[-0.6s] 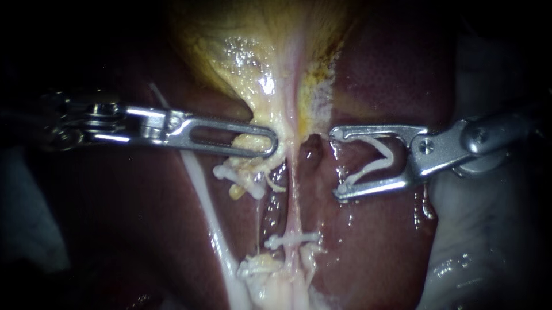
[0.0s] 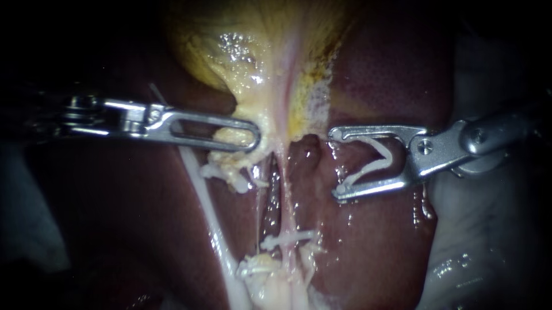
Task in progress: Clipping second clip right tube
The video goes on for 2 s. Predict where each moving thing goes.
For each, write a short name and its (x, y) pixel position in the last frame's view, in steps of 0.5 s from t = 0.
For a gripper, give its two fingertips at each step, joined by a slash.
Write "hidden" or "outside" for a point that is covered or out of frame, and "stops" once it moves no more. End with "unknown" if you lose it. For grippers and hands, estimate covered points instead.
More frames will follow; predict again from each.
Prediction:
white surgical clip: (365, 164) (361, 167) (319, 199) (284, 228) (271, 237)
left gripper: (260, 136)/(257, 141) (234, 120)/(232, 126) (236, 122)/(234, 128) stops
right gripper: (329, 133)/(334, 196) (325, 136)/(329, 200) (292, 176)/(289, 226) (260, 206)/(254, 251) (242, 227)/(241, 251)

